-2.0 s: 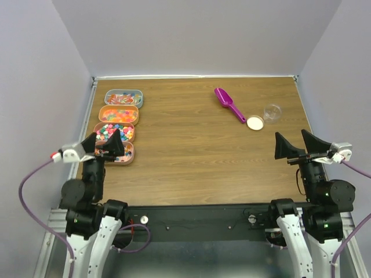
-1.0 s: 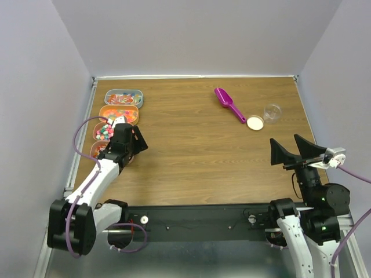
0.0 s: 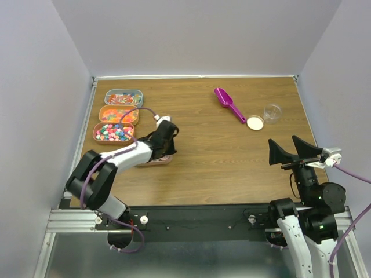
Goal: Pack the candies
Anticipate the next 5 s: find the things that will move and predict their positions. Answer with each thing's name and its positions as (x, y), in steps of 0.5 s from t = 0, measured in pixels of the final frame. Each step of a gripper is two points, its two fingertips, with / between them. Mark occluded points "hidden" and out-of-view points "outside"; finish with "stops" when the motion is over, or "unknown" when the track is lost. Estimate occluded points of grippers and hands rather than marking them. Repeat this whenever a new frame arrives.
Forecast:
pink tray of lollipops: (151, 155) (167, 143) (182, 130) (195, 125) stops
clear plastic jar: (272, 113) (272, 113) (272, 113) (272, 113) (272, 113) (272, 113) (272, 114) (271, 113) (256, 120) (220, 144) (199, 157)
robot's left gripper: (172, 149)/(174, 149) (203, 140)/(203, 140) (202, 135)/(202, 135) (213, 129)/(214, 129) (212, 117)/(224, 118) (138, 95)/(159, 94) (119, 105)/(141, 103) (116, 105)/(139, 102) stops
robot's right gripper: (271, 138)/(293, 134) (271, 138)/(293, 134) (270, 137)/(291, 134) (269, 136)/(290, 133) (265, 123)/(285, 125) (261, 112)/(280, 120) (279, 109)/(289, 115) (276, 116)/(279, 118) (277, 108)/(277, 108) (211, 148)/(211, 148) (208, 152)/(208, 152)

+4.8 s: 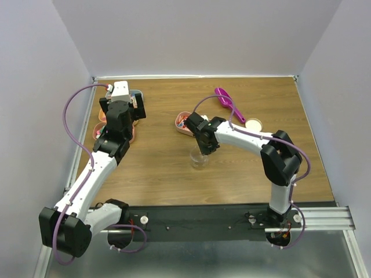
round cream lid: (253, 126) (253, 126) (253, 126) (253, 126) (256, 127) (260, 129) (264, 131) (267, 132) (270, 133) (272, 134) (273, 134)
purple scoop: (228, 104) (228, 104) (228, 104) (228, 104) (229, 103) (229, 103) (229, 102) (227, 100) (222, 96) (218, 93) (199, 109)
robot's left gripper: (115, 105)/(137, 102) (114, 105)/(136, 102) (115, 105)/(136, 102) (115, 105)/(136, 102) (115, 105)/(137, 102) (115, 105)/(137, 102) (116, 105)/(138, 103) (117, 105)/(139, 103) (119, 105)/(140, 104) (127, 104)/(148, 104) (151, 103)/(168, 104)
robot's right gripper: (208, 153)/(208, 153) (206, 151)/(206, 151) (203, 153)/(207, 152) (199, 149)/(206, 148) (201, 153)/(207, 151) (205, 131)/(217, 129) (234, 118)/(244, 116) (236, 117)/(245, 115) (236, 116)/(242, 114) (234, 110)/(237, 110) (204, 132)/(206, 130)

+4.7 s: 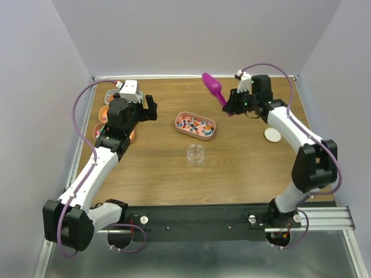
clear plastic jar: (196, 155) (196, 155) (196, 155) (196, 155) (196, 155) (196, 155) (196, 155) hidden hidden hidden (202, 168)
purple scoop: (216, 92) (188, 120) (183, 117) (182, 116) (183, 116) (184, 114) (178, 112) (176, 114) (177, 115) (183, 125) (189, 139)
robot's left gripper: (136, 102)/(156, 103) (158, 109)/(172, 109) (175, 120)/(187, 119) (183, 125)/(192, 124) (188, 121)/(192, 121) (185, 124)/(188, 122) (179, 121)/(183, 119) (180, 125)/(183, 123) (180, 126)/(184, 124) (172, 123)/(181, 118) (145, 109)/(158, 103)
robot's right gripper: (223, 110)/(226, 109) (200, 138)/(202, 137) (194, 137)/(197, 136) (192, 138)/(194, 136) (191, 140)/(192, 138) (186, 144)/(193, 139) (179, 153)/(192, 140) (185, 148)/(196, 138) (188, 143)/(193, 138) (187, 141)/(192, 137) (194, 132)/(197, 130)

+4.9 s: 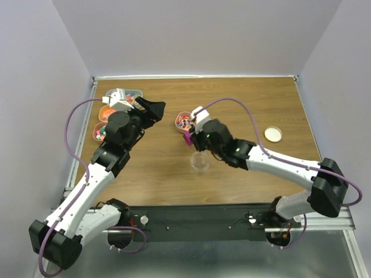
clear plastic jar: (199, 162) (214, 190) stops
purple scoop: (190, 138) (184, 144) (189, 124) (188, 130) (188, 129) (188, 128) (188, 128) (188, 129) (185, 125) stops
robot's left gripper: (151, 109)/(164, 103) (153, 125)/(165, 122) (158, 139)/(167, 136) (169, 142)/(173, 136) (180, 143)/(183, 137) (180, 137)/(182, 131) (182, 138)/(183, 133) (180, 134)/(181, 132) (175, 126)/(175, 126) (173, 119)/(173, 119) (172, 114)/(172, 114)
robot's right gripper: (190, 138)/(194, 135) (188, 138)/(191, 136) (198, 118)/(201, 118) (202, 126)/(204, 126) (202, 125)/(204, 125) (203, 127)/(205, 126) (203, 129)/(205, 128) (205, 134)/(207, 132) (201, 146)/(207, 142) (199, 145)/(210, 138) (195, 142)/(210, 130)

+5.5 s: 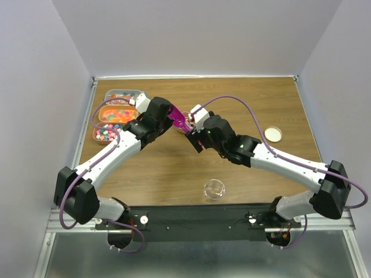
clear plastic jar: (214, 190) (214, 190) (214, 190) (214, 190) (214, 190) (214, 190) (214, 190) (214, 190) (213, 189) (200, 171) (194, 164)
purple scoop: (183, 125) (182, 122) (181, 121) (184, 122) (188, 125) (203, 119) (219, 114) (223, 115) (225, 115) (224, 116) (217, 118)
robot's left gripper: (170, 120)/(170, 120) (170, 120)/(170, 120) (171, 120)/(171, 120) (173, 122)/(173, 122) (173, 122)/(175, 121) (163, 122)/(176, 119) (199, 169)/(211, 176) (205, 180)/(213, 186) (206, 181)/(206, 181) (190, 163)/(190, 163) (185, 158)/(186, 158)
robot's right gripper: (193, 139)/(207, 126) (186, 142)/(197, 131) (190, 140)/(194, 136) (195, 139)/(199, 135) (196, 138)/(200, 135) (205, 136)/(209, 133) (225, 127)/(230, 126) (229, 129)/(234, 128) (230, 129)/(234, 128) (230, 129)/(235, 128) (222, 133)/(227, 131)

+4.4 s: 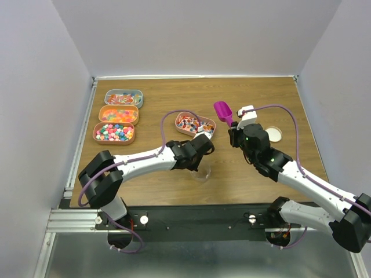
clear plastic jar: (201, 171) (194, 164) stops
purple scoop: (225, 116) (217, 118) (211, 117) (210, 119) (213, 124) (213, 126) (210, 126) (205, 126) (199, 127) (196, 128) (195, 128)
robot's left gripper: (192, 165)/(192, 165) (185, 158)/(185, 158) (175, 144)/(187, 147) (163, 115)/(174, 116) (167, 112)/(177, 114) (172, 113)/(182, 116) (174, 115)/(182, 118) (177, 119)/(184, 120) (179, 119)/(186, 121) (178, 119)/(185, 120) (178, 114)/(185, 115)
robot's right gripper: (230, 129)/(235, 128) (224, 132)/(228, 131) (214, 138)/(218, 136) (218, 123)/(222, 120) (222, 126)/(225, 123) (222, 131)/(224, 127) (221, 130)/(223, 126) (218, 132)/(221, 129) (212, 133)/(214, 130) (211, 141)/(213, 137) (209, 141)/(211, 138)

